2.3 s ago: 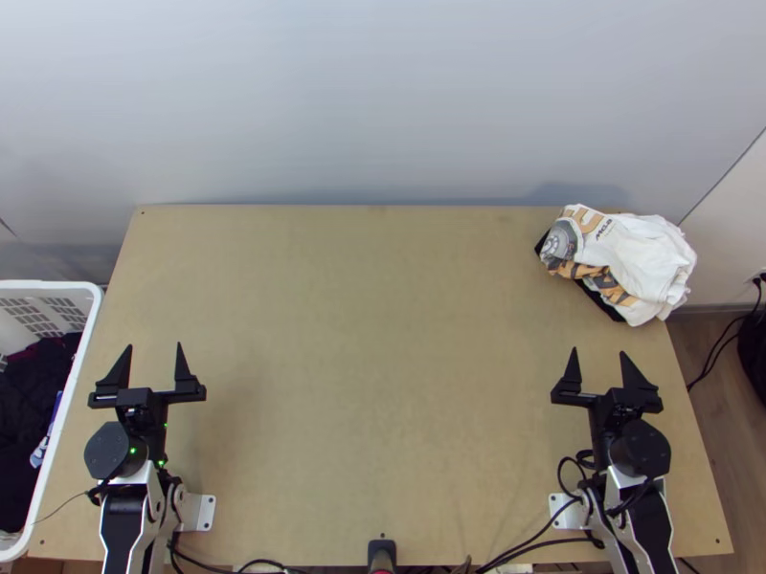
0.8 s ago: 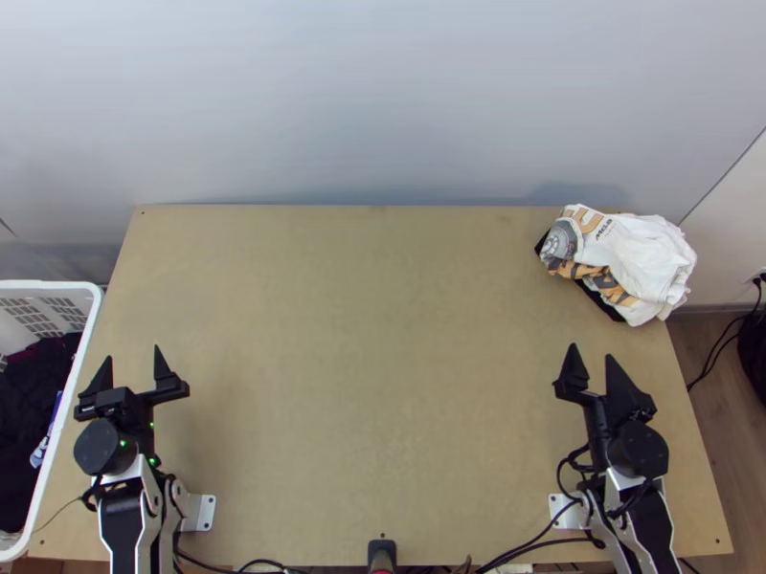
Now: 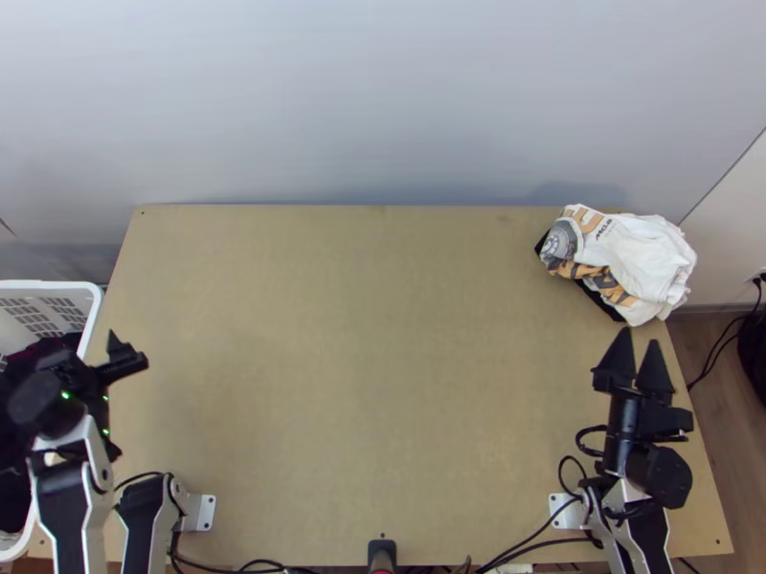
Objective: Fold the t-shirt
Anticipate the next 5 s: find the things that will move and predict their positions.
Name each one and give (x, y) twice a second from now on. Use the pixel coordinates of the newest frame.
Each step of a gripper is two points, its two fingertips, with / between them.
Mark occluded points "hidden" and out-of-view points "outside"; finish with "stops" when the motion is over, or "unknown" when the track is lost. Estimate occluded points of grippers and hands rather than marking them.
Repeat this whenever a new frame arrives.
black t-shirt with blue chess print: (26, 428) (26, 428) (26, 428) (26, 428) (26, 428) (26, 428) (26, 428) (26, 419) (24, 387) (18, 372) (133, 310)
robot's left gripper: (63, 349)/(116, 330) (6, 347)/(58, 316) outside outside outside outside (3, 460)/(15, 436) outside outside outside (61, 183)/(61, 183)
robot's right gripper: (625, 324)/(655, 339) (645, 320)/(686, 338) (629, 305)/(680, 322) (615, 306)/(671, 319) (571, 300)/(629, 301) (556, 263)/(615, 266) (551, 263)/(609, 264) (548, 262)/(606, 262) (556, 254)/(616, 254) (587, 236)/(656, 235) (627, 240)/(700, 245)

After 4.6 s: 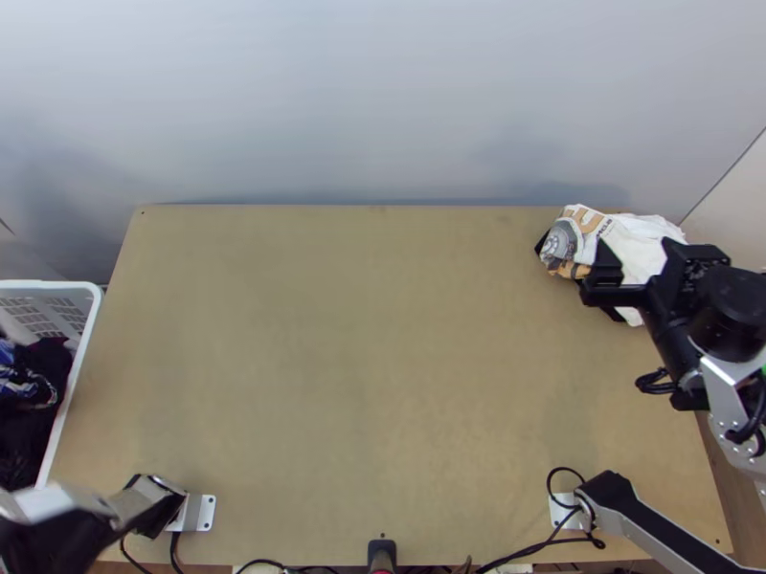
black t-shirt with blue chess print: (17, 371) (162, 295) (242, 321) (322, 347) (354, 358) stops
robot's left gripper: outside (122, 196)/(122, 196) (318, 237)/(318, 237) (455, 310)/(461, 314) (431, 299)/(472, 326) (312, 299)/(352, 318) (290, 309)/(325, 322) (322, 306)/(323, 307) (303, 283)/(303, 283) (293, 286)/(320, 292) (303, 297)/(334, 307)
robot's right gripper: (595, 235)/(665, 235) (633, 241)/(706, 247) (651, 257)/(724, 268) (660, 271)/(731, 286) (659, 271)/(725, 290) (606, 263)/(665, 276) (561, 268)/(614, 276) (508, 269)/(557, 271) (440, 276)/(484, 274) (420, 286)/(463, 283) (427, 289)/(469, 286)

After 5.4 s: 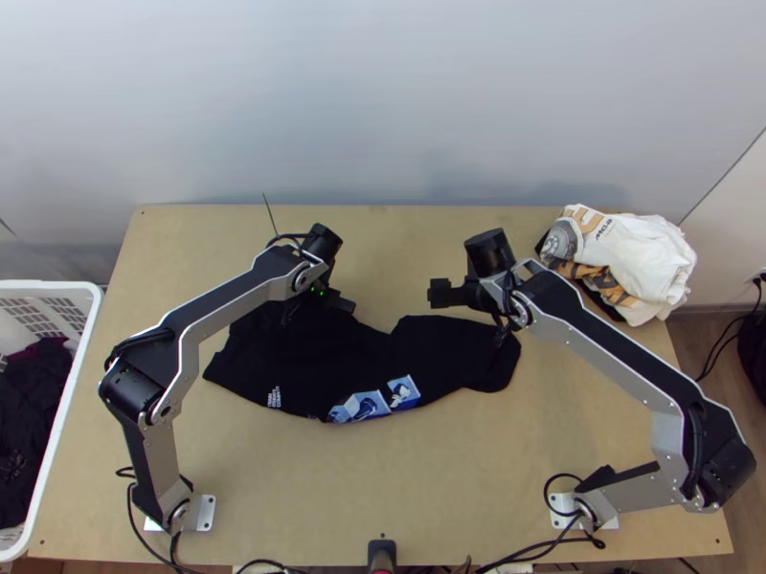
black t-shirt with blue chess print: (354, 358) (353, 356) (352, 354) (350, 351) (344, 321) (347, 269) (360, 234) (367, 240) (384, 283) (396, 310) (399, 314)
robot's left gripper: (317, 300)/(326, 303) (322, 293)/(322, 293) (307, 273)/(307, 273) (300, 272)/(300, 272) (290, 265)/(290, 265) (225, 189)/(225, 189) (133, 111)/(133, 111) (86, 111)/(86, 111) (133, 223)/(133, 223) (228, 280)/(228, 280) (266, 259)/(266, 259)
robot's right gripper: (432, 288)/(475, 286) (434, 288)/(477, 286) (398, 309)/(438, 302) (392, 323)/(420, 318) (424, 301)/(425, 300) (478, 206)/(479, 206) (552, 154)/(553, 154) (638, 111)/(640, 111) (639, 175)/(641, 175) (551, 223)/(553, 223) (537, 206)/(538, 206)

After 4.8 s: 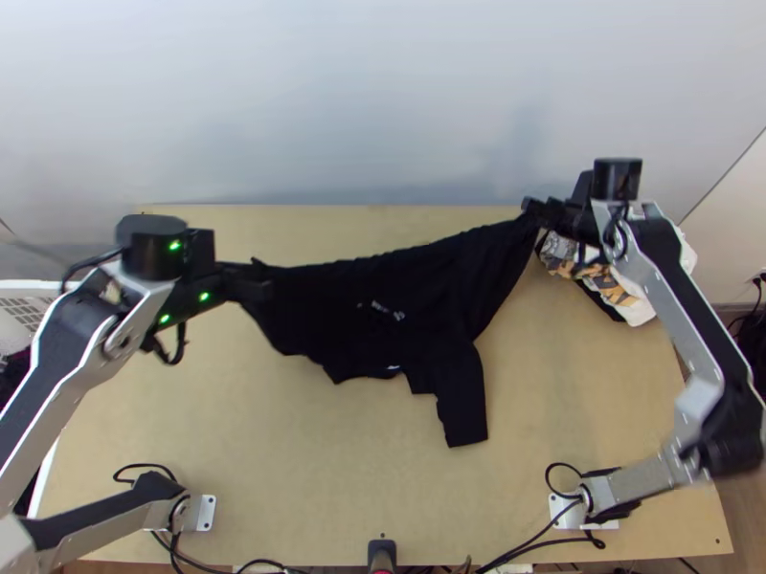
black t-shirt with blue chess print: (401, 316) (397, 312) (392, 308) (388, 304) (388, 304) (388, 304) (383, 294) (370, 270) (331, 203) (314, 170) (332, 200)
robot's left gripper: (257, 266)/(257, 266) (276, 253)/(276, 253) (260, 225)/(260, 225) (258, 220)/(258, 220) (259, 222)/(259, 222) (259, 226)/(259, 226) (249, 221)/(249, 221) (217, 187)/(217, 187) (127, 102)/(127, 102) outside outside
robot's right gripper: (538, 209)/(539, 210) (520, 194)/(546, 210) (439, 224)/(477, 235) (362, 333)/(399, 324) (324, 367)/(358, 354) (316, 368)/(344, 358) (334, 328)/(334, 328) (391, 225)/(391, 225) (487, 129)/(487, 129) (561, 69)/(561, 69) (601, 90)/(601, 90)

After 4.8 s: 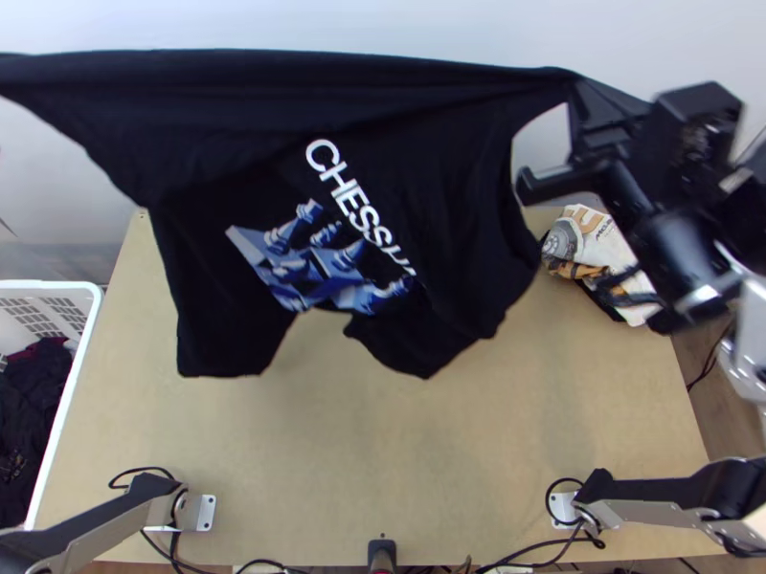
black t-shirt with blue chess print: (314, 182) (358, 227) (395, 251) (395, 254) (410, 283) (410, 283) (410, 283) (410, 283) (410, 283) (409, 281) (406, 277)
robot's left gripper: outside (85, 123)/(85, 123) (229, 136)/(229, 136) (253, 131)/(253, 131) (256, 159)/(287, 150) (264, 204)/(302, 198) (278, 235)/(316, 231) (308, 236)/(343, 234) (319, 238)/(349, 237) (334, 233)/(337, 233) (327, 206)/(327, 206)
robot's right gripper: (594, 61)/(594, 61) (584, 142)/(584, 142) (559, 168)/(559, 168) (551, 160)/(551, 160) (537, 171)/(549, 173) (516, 176)/(559, 187) (528, 167)/(575, 180) (542, 200)/(591, 212) (543, 217)/(592, 228) (539, 216)/(587, 226) (471, 213)/(512, 220)

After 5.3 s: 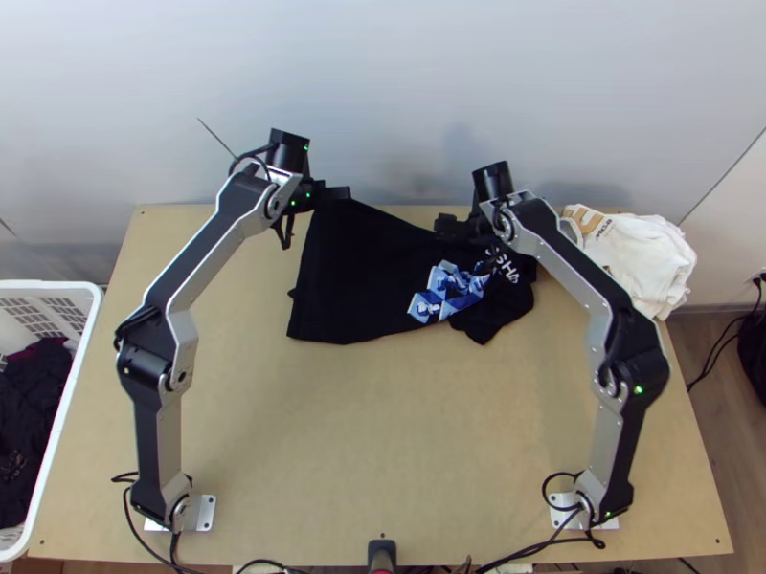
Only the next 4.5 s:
black t-shirt with blue chess print: (405, 275) (403, 275) (401, 271) (399, 242) (384, 214) (367, 192) (369, 193) (397, 265) (421, 343) (401, 325)
robot's left gripper: (322, 193)/(322, 193) (318, 194)/(318, 194) (312, 191)/(312, 191) (273, 157)/(273, 157) (193, 92)/(193, 92) (73, 50)/(73, 50) outside outside (69, 231)/(69, 231) (161, 196)/(161, 196)
robot's right gripper: (441, 229)/(479, 234) (465, 231)/(500, 237) (494, 232)/(499, 233) (521, 170)/(522, 170) (579, 97)/(580, 97) (711, 44)/(712, 45) outside outside outside (686, 140)/(686, 140)

